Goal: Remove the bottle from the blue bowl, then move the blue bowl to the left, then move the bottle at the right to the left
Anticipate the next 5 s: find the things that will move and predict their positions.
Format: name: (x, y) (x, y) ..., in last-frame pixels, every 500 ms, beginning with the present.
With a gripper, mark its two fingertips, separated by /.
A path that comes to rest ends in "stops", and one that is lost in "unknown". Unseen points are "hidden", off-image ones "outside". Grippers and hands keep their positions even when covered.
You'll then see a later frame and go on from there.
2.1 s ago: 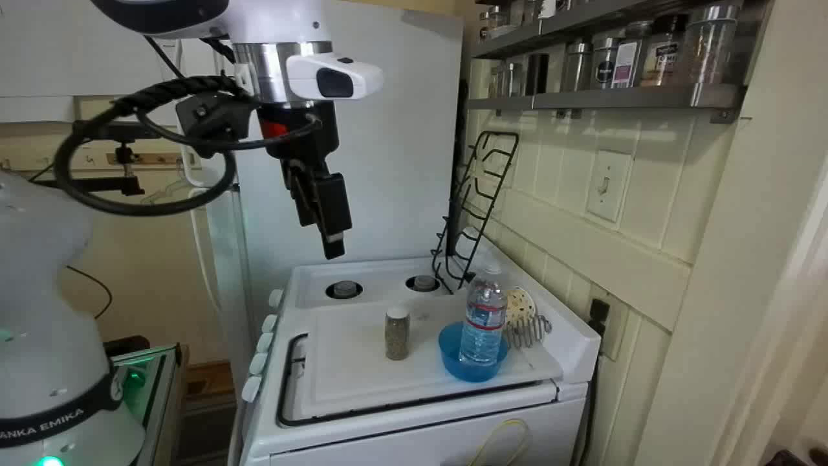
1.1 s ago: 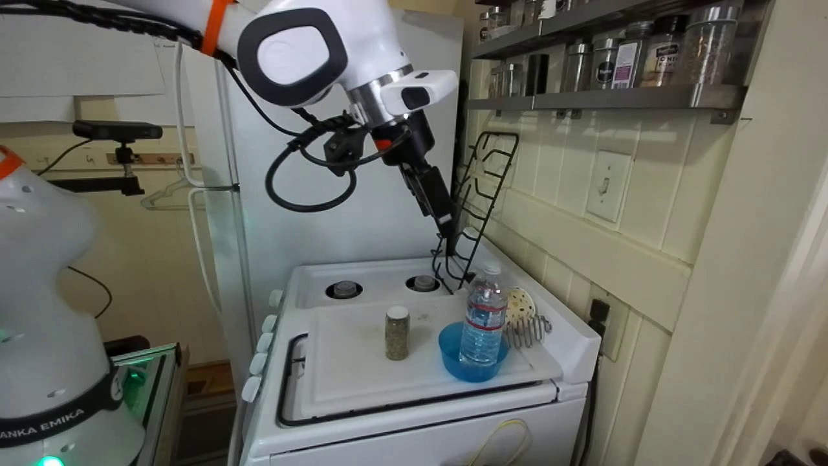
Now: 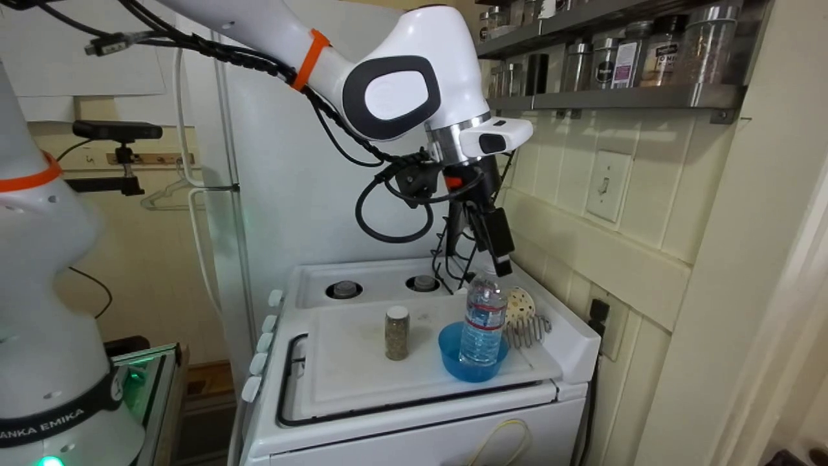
clear plastic water bottle: (483, 322) (483, 322) (484, 321) (480, 300) (458, 231) (402, 193) (383, 196) (390, 206) (389, 218) (391, 234) (389, 241)
gripper: (505, 274)/(485, 252) (505, 277)/(495, 265) (494, 276)/(486, 267) (489, 260)/(483, 253) (461, 176)/(452, 172) (399, 158)/(389, 155) (386, 162)/(375, 160) (393, 171)/(383, 171) (391, 189)/(381, 189) (395, 204)/(386, 204) (394, 212)/(385, 211)

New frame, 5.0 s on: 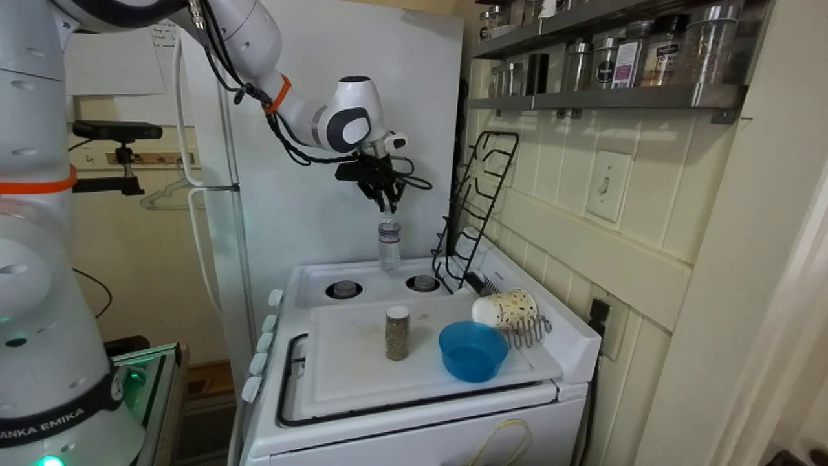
gripper: (394, 212)/(385, 211) (395, 215)/(385, 215) (394, 219)/(385, 219) (397, 220)/(382, 220) (424, 182)/(396, 183) (445, 189)/(416, 188) (451, 196)/(423, 192) (463, 278)/(439, 264) (452, 328)/(438, 306) (455, 340)/(446, 321) (459, 328)/(457, 324)

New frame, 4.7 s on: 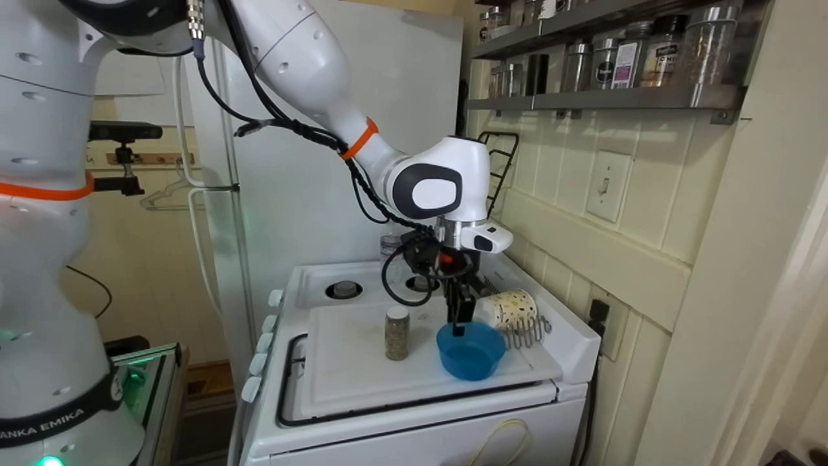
blue plastic bowl: (471, 349) (461, 331) (442, 300) (418, 262) (393, 224) (357, 232) (323, 257) (323, 265) (329, 266) (336, 266) (339, 267)
gripper: (459, 335)/(453, 323) (455, 318)/(454, 317) (447, 271)/(446, 270) (393, 219)/(393, 218) (379, 215)/(378, 215) (340, 224)/(339, 224) (304, 251)/(303, 251) (304, 256)/(303, 255) (309, 250)/(308, 250) (314, 262)/(313, 263) (321, 266)/(319, 266)

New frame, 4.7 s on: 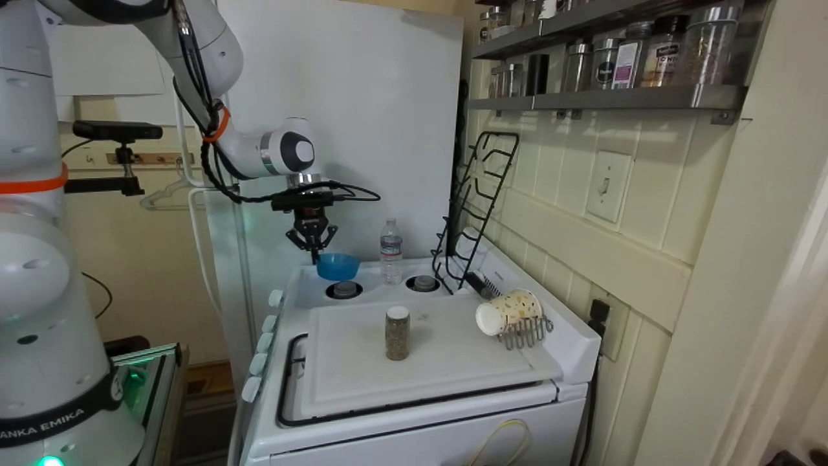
gripper: (319, 263)/(318, 263) (319, 272)/(317, 272) (322, 267)/(321, 267) (328, 264)/(327, 264) (332, 263)/(319, 265) (339, 258)/(309, 259) (329, 265)/(300, 257) (327, 263)/(301, 253) (373, 281)/(353, 263) (397, 281)/(386, 258) (407, 290)/(397, 268)

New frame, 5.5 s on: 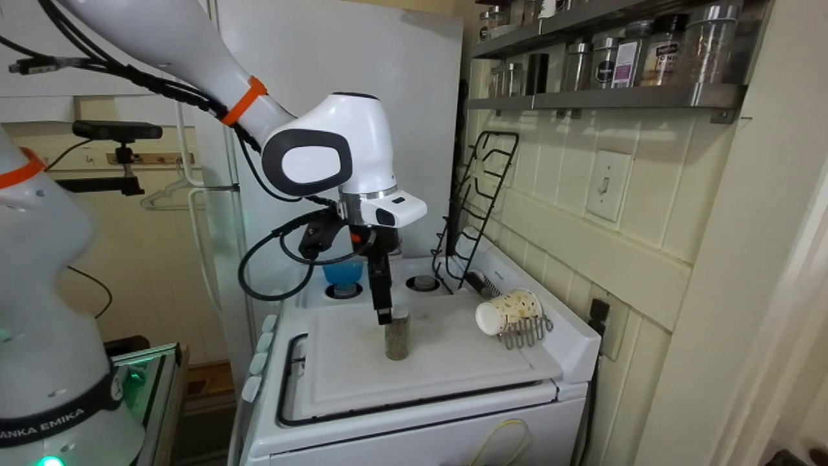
spice bottle with white cap: (397, 333) (397, 333) (397, 333) (398, 329) (389, 305) (378, 280) (369, 259) (375, 268) (379, 275) stops
gripper: (386, 323)/(383, 296) (392, 328)/(390, 299) (397, 332)/(394, 309) (397, 330)/(396, 315) (398, 252)/(391, 243) (369, 240)/(360, 234) (373, 259)/(363, 254) (378, 270)/(367, 265) (385, 274)/(373, 269) (386, 279)/(374, 273) (392, 268)/(371, 258)

